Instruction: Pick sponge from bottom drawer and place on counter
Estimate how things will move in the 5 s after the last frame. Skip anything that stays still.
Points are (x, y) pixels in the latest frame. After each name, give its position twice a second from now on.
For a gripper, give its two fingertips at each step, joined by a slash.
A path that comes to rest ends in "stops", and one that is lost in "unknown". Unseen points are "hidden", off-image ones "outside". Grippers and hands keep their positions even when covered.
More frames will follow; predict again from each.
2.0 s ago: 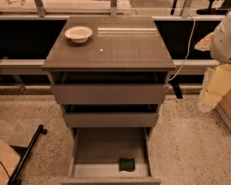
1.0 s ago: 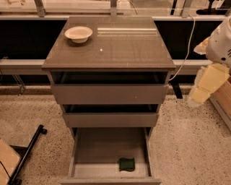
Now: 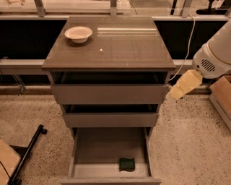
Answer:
robot gripper with yellow fingers: (169, 99)/(199, 64) (154, 108)/(186, 80) (138, 122)/(170, 100) (134, 124)/(168, 107) (129, 127)/(163, 115) (123, 129)/(157, 123) (120, 130)/(155, 125) (115, 135)/(148, 135) (110, 141)/(141, 146) (110, 143)/(141, 149) (110, 145)/(139, 152)

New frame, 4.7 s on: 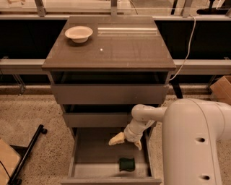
robot gripper with yellow fingers: (109, 144)/(140, 150) (110, 145)/(138, 154) (110, 146)/(137, 156) (110, 148)/(136, 158) (109, 149)/(135, 160) (110, 150)/(135, 164) (110, 152)/(134, 167) (111, 153)/(135, 169) (112, 155)/(135, 169) (114, 158)/(134, 170) (115, 160)/(134, 170)

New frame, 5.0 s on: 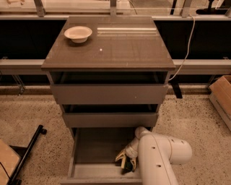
green and yellow sponge: (127, 165) (124, 160) (125, 154) (132, 154) (148, 152) (166, 144) (181, 128) (188, 108) (189, 102) (187, 93) (186, 78)
robot gripper with yellow fingers: (115, 160)/(134, 170) (118, 160)/(127, 165) (121, 155)/(127, 158) (127, 155)/(135, 158) (141, 152)/(149, 155) (158, 144)/(164, 147) (170, 126)/(177, 130) (176, 107)/(182, 111) (176, 101)/(182, 105) (174, 92)/(181, 96) (173, 76)/(179, 80)

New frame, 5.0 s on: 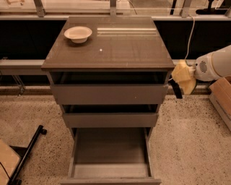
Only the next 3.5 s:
green and yellow sponge: (186, 78) (178, 51) (178, 40) (164, 44) (152, 43) (141, 40) (130, 37) (130, 37)
robot gripper with yellow fingers: (173, 76)/(179, 80) (165, 50)/(172, 55) (165, 40)/(171, 45) (153, 42)/(159, 47) (142, 41)/(148, 45) (132, 38)/(137, 42) (121, 35)/(126, 39) (117, 38)/(131, 35)

